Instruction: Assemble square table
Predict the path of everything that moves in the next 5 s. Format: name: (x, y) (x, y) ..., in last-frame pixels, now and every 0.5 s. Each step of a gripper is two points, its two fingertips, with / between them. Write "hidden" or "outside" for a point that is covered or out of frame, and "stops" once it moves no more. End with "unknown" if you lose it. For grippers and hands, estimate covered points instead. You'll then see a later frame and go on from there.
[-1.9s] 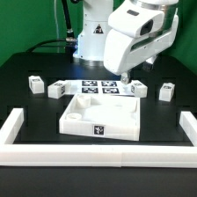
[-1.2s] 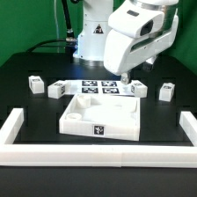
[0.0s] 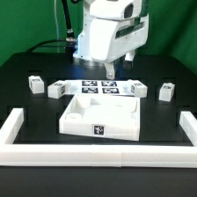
white square tabletop: (101, 117) (101, 117) (101, 117) (101, 117) (101, 116) (108, 115) (125, 118) (142, 122) (148, 125) (154, 128) (154, 132)
gripper: (113, 77)/(126, 69) (109, 85)/(115, 77) (102, 92)/(106, 85) (102, 107)/(105, 100) (103, 105)/(104, 103) (103, 104)/(104, 104) (108, 105)/(109, 105) (124, 109)/(123, 109) (129, 114)/(128, 113) (142, 118)/(142, 117) (144, 121)/(141, 116)

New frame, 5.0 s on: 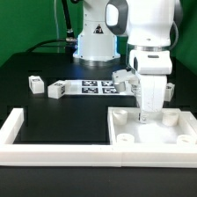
gripper: (144, 121)/(141, 116) (145, 124)/(140, 113) (145, 124)/(140, 113) (143, 113)/(149, 104) (147, 104)/(162, 97) (155, 86)/(179, 83) (156, 82)/(183, 81) (153, 82)/(180, 82) (156, 84)/(182, 87) (157, 87)/(183, 90) (156, 93)/(181, 96)

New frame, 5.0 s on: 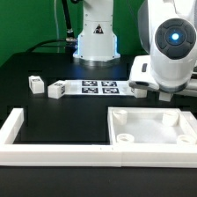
white table leg: (167, 92) (168, 92) (168, 92) (166, 87) (162, 63) (165, 59) (168, 61) (177, 75) (186, 84) (195, 96) (193, 108)
gripper: (156, 93)/(181, 96) (163, 94)/(174, 95) (163, 94)/(174, 95) (162, 93)/(174, 94) (157, 61)/(170, 61) (155, 55)/(169, 55) (162, 49)/(177, 48) (180, 56)/(195, 55) (180, 64)/(195, 63) (195, 77)/outside (190, 88)/outside

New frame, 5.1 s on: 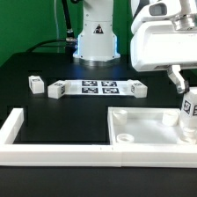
white table leg: (192, 111) (191, 117) (189, 123) (190, 123) (190, 123) (190, 123) (190, 123) (190, 123) (191, 123) (190, 123) (188, 123)
gripper: (189, 91)/outside (185, 97)/outside (185, 103)/outside (178, 104)/outside (175, 104)/outside (174, 106)/outside (176, 111)/outside (178, 114)/outside (187, 112)/outside (183, 111)/outside (183, 109)/(195, 114)

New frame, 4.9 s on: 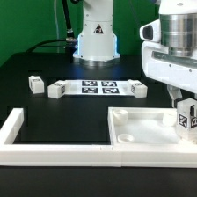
white table leg: (188, 123) (190, 123) (191, 124) (190, 124) (188, 123) (187, 123) (192, 123) (192, 124) (192, 124) (191, 124) (189, 124)
gripper: (182, 109)/(195, 114) (195, 108)/outside (195, 107)/outside (187, 110)/outside (172, 115)/outside (179, 115)/(192, 119) (195, 114)/outside (187, 112)/outside (181, 114)/outside (180, 118)/outside (181, 118)/(195, 122)

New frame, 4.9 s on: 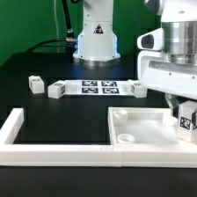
gripper: (181, 118)/(195, 122) (184, 116)/(187, 120) (180, 111)/outside (173, 112)/outside (181, 114)/outside (185, 113)/outside (194, 114)/outside (180, 114)/outside (173, 115)/outside (183, 118)/outside (184, 115)/outside

